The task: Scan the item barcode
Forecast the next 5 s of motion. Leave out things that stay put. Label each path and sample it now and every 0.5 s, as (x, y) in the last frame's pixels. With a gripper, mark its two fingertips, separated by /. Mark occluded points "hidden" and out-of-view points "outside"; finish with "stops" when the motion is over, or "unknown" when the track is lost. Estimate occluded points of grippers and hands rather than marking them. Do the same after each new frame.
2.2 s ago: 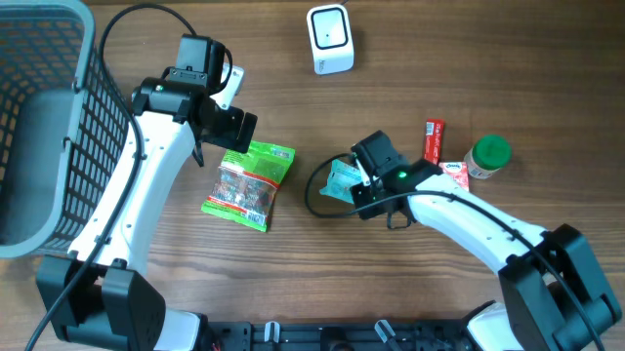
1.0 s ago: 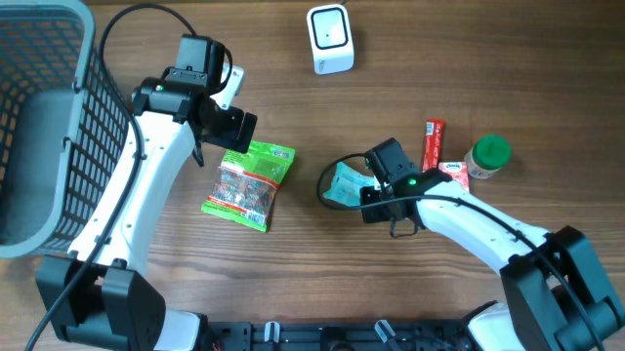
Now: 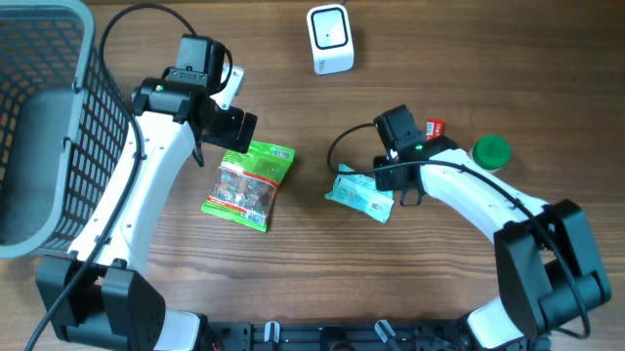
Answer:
teal packet: (359, 193) (353, 193) (353, 193) (353, 193) (358, 182) (363, 170) (366, 163) (363, 175) (361, 182) stops
robot's right gripper: (393, 177)/(395, 177) (367, 229)/(372, 229) (355, 183)/(380, 180) (364, 171)/(387, 166) (368, 177)/(370, 176) (378, 146)/(379, 145) (397, 148)/(398, 146) (380, 164)/(384, 163) (371, 148)/(383, 146) (358, 175)/(362, 173) (347, 182)/(365, 172)

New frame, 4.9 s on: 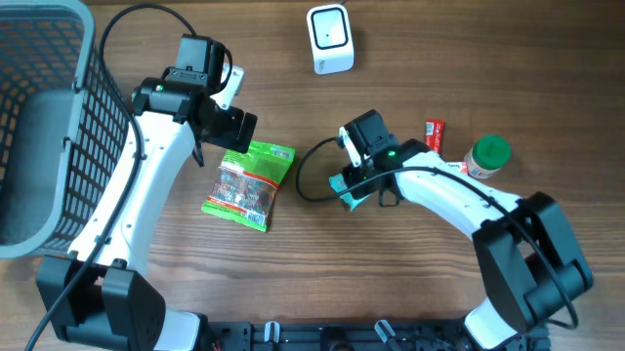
teal packet: (360, 183) (364, 183) (368, 182) (366, 181) (361, 178) (350, 171) stops
robot's right gripper: (355, 179)/(361, 176) (337, 187)/(364, 171) (357, 187)/(359, 187) (384, 211)/(388, 210) (346, 177)/(349, 176) (387, 206)/(390, 205) (367, 180)/(371, 179) (358, 182)/(368, 178) (347, 187)/(367, 179) (345, 163)/(381, 149) (344, 208)/(363, 204)

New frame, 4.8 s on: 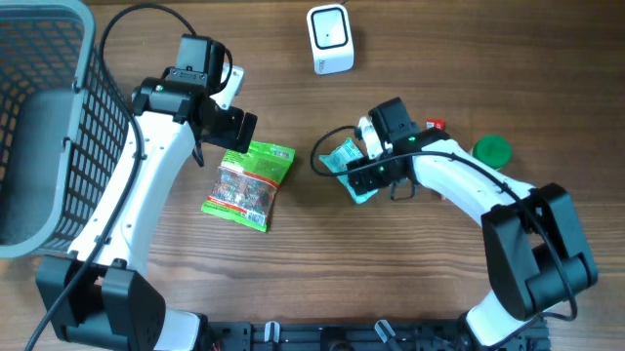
teal packet: (351, 171) (349, 171) (347, 171) (350, 158) (356, 135) (357, 153) (350, 90) (336, 4) (330, 15) (339, 16) (378, 22)
robot's right gripper: (350, 184)/(380, 175) (345, 188)/(366, 181) (359, 156)/(386, 141) (359, 159)/(361, 158) (375, 117)/(377, 114) (373, 141)/(375, 137) (379, 74)/(383, 73) outside outside outside outside

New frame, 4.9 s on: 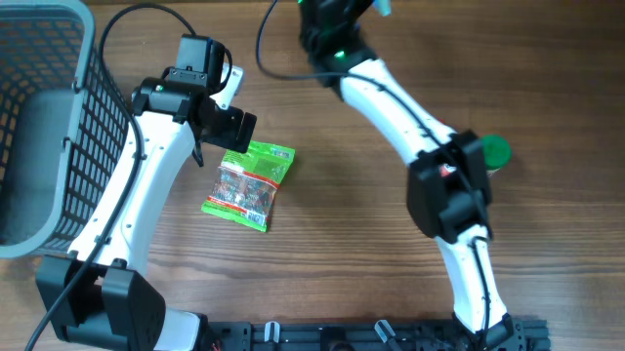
teal packet: (369, 4) (406, 94) (409, 156) (412, 157) (426, 151) (432, 148) stops
green snack bag: (249, 185) (249, 185) (249, 185) (249, 185) (249, 185) (249, 185) (268, 180) (308, 167) (319, 166) stops
red stick pack: hidden (432, 152) (434, 152) (439, 152) (444, 149) stops
robot's right gripper: outside (415, 83)/(419, 81) (413, 124)/(446, 115) (383, 149)/(386, 149) (403, 165)/(412, 165) (299, 146)/(328, 138) (281, 163)/(282, 162) (359, 165)/(359, 165) (355, 169)/(384, 164) (344, 156)/(368, 148) (356, 168)/(358, 168)

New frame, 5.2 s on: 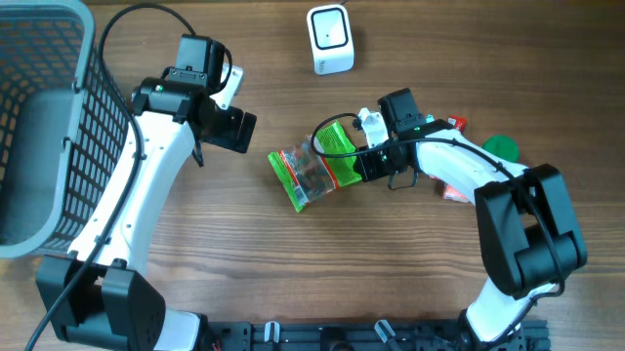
green snack bag: (319, 166) (319, 166) (324, 168) (333, 170) (336, 170) (336, 170) (336, 170) (337, 170) (330, 175) (321, 177) (323, 176)
robot's left gripper: (195, 118)/(243, 134) (195, 118)/(243, 134) (195, 118)/(243, 134) (192, 107)/(240, 128) (246, 112)/(289, 122) (282, 142)/(282, 142) (297, 166)/(298, 166) (302, 170)/(302, 170) (300, 169)/(300, 169) (293, 169)/(293, 169) (292, 192)/(292, 192)
robot's right gripper: (356, 168)/(358, 168) (356, 169)/(358, 169) (372, 176)/(372, 176) (368, 155)/(392, 151) (367, 148)/(389, 142) (366, 153)/(388, 147) (356, 157)/(377, 153) (349, 160)/(366, 159) (318, 179)/(330, 180) (314, 182)/(316, 182) (318, 181)/(326, 181)

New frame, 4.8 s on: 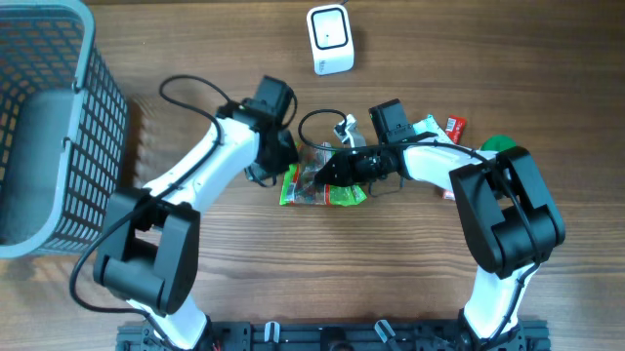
green snack bag: (323, 175) (322, 178) (321, 178) (320, 177) (319, 176) (318, 177) (335, 178) (361, 173) (372, 158) (384, 143) (424, 78)
robot's left gripper: (282, 169)/(282, 169) (292, 196)/(292, 196) (287, 193)/(288, 193) (278, 191)/(278, 191) (285, 193)/(285, 193) (283, 192)/(283, 192) (238, 166)/(238, 166) (226, 142)/(228, 142) (185, 151)/(224, 136) (181, 151)/(222, 136) (179, 152)/(220, 136)
robot's right gripper: (317, 179)/(324, 179) (317, 183)/(328, 185) (314, 182)/(324, 185) (314, 181)/(323, 185) (312, 176)/(320, 179) (310, 180)/(316, 182) (335, 175)/(335, 175) (360, 190)/(360, 190) (362, 192)/(362, 191) (364, 185)/(364, 185) (408, 88)/(409, 88)

